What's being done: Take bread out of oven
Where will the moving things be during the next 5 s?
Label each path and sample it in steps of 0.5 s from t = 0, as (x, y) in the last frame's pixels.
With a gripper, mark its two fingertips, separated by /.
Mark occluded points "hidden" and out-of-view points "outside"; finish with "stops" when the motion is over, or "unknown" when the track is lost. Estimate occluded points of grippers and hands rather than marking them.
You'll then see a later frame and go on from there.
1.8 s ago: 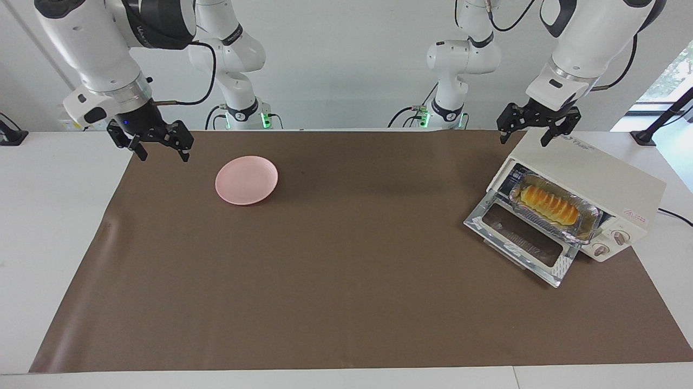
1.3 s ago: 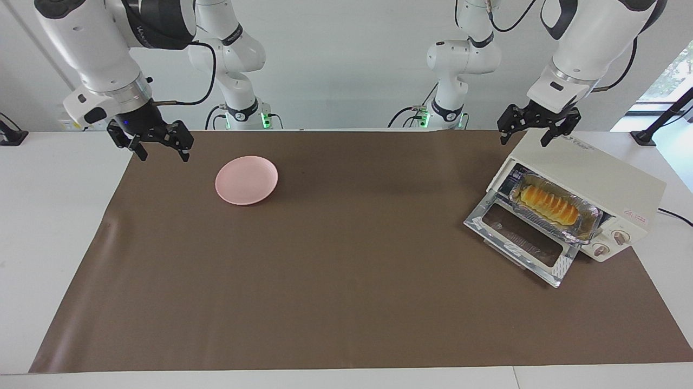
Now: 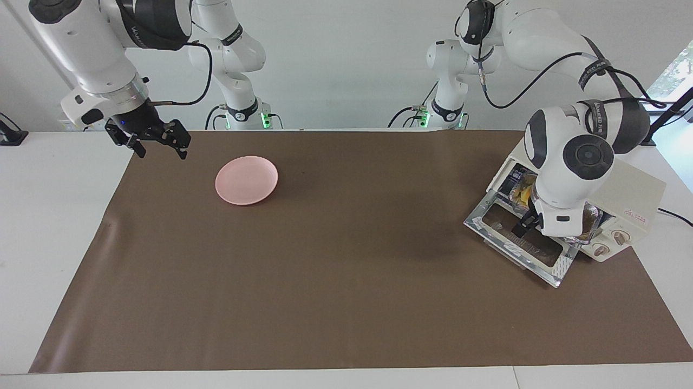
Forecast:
ridged golden bread: (548, 204) (548, 204) (548, 204) (547, 206) (543, 209) (481, 227) (404, 215) (362, 213) (339, 211) (330, 207) (328, 207)
foil tray: (552, 207) (552, 207) (552, 207) (552, 209) (548, 213) (477, 228) (403, 215) (361, 214) (336, 212) (324, 206) (323, 206)
robot's left gripper: (522, 233)/(546, 210) (521, 237)/(543, 215) (525, 239)/(545, 216) (531, 236)/(541, 223) (537, 234)/(537, 233) (455, 239)/(456, 239) (377, 221)/(377, 220) (336, 217)/(336, 217) (307, 207)/(307, 207) (305, 207)/(306, 207) (301, 208)/(302, 208)
robot's right gripper: (145, 154)/(183, 156) (145, 150)/(183, 152) (147, 149)/(185, 151) (143, 149)/(181, 151) (143, 148)/(181, 151) (139, 146)/(177, 149) (137, 146)/(174, 149) (137, 150)/(173, 153) (142, 150)/(178, 153) (149, 153)/(184, 155) (159, 163)/(195, 163)

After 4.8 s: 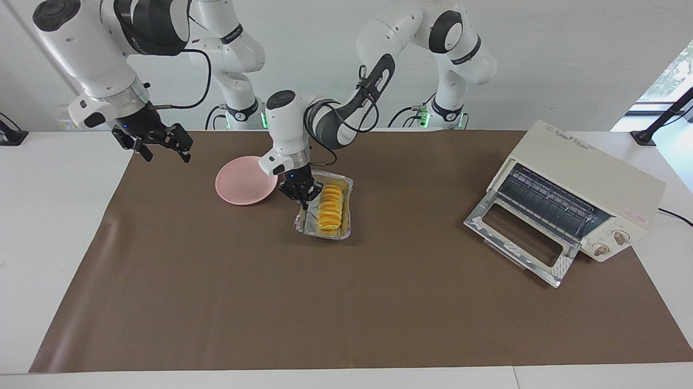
ridged golden bread: (330, 206) (326, 210) (326, 213) (326, 213) (326, 213) (326, 213) (323, 214) (319, 215) (278, 228) (233, 238) (236, 244)
foil tray: (324, 205) (321, 208) (319, 212) (319, 212) (319, 212) (319, 212) (317, 212) (313, 213) (270, 226) (224, 237) (226, 243)
robot's left gripper: (305, 208)/(305, 208) (296, 210)/(305, 211) (298, 219)/(330, 217) (391, 219)/(428, 219) (502, 198)/(542, 200) (523, 156)/(559, 157) (523, 136)/(558, 138) (517, 132)/(552, 136) (517, 141)/(552, 145) stops
robot's right gripper: (148, 156)/(184, 158) (179, 179)/(215, 178) (193, 193)/(228, 191) (228, 197)/(262, 195) (266, 201)/(296, 203) (279, 202)/(306, 205) (287, 202)/(308, 205) (297, 205)/(297, 205) (261, 213)/(261, 213) (208, 226)/(208, 226) (210, 232)/(211, 232)

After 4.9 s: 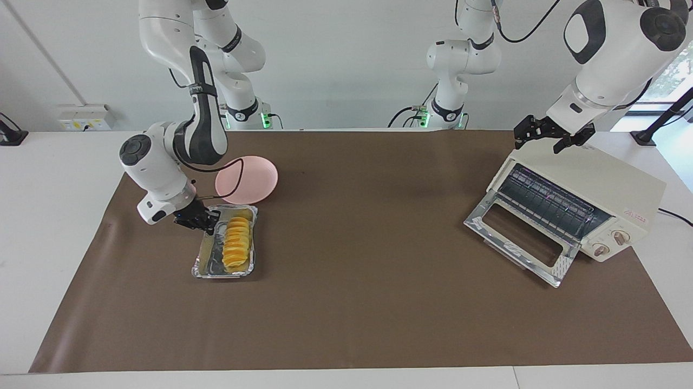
ridged golden bread: (236, 243) (236, 245) (236, 245) (236, 245) (235, 245) (232, 240) (230, 215) (244, 178) (245, 172) (246, 178) (248, 179)
robot's right gripper: (210, 232)/(210, 232) (197, 232)/(214, 231) (204, 232)/(234, 229) (216, 239)/(244, 237) (224, 240)/(239, 239) (227, 239)/(230, 239) (223, 208)/(225, 208) (240, 172)/(242, 172) (242, 166)/(244, 166) (243, 175)/(245, 175) (239, 175)/(252, 174)

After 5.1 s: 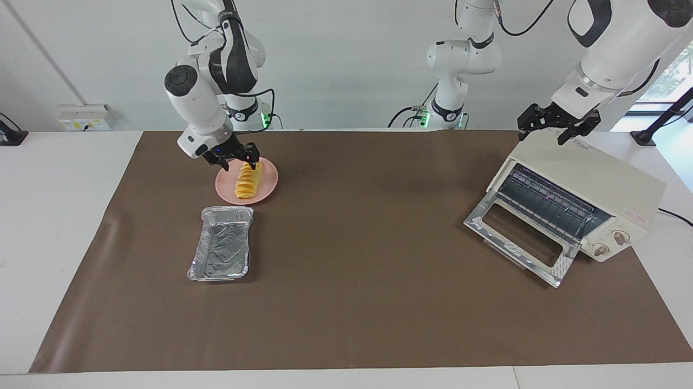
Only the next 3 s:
robot's right gripper: (234, 173)/(253, 172) (198, 151)/(231, 150) (167, 142)/(204, 142) (160, 147)/(198, 148) (160, 143)/(198, 144) stops

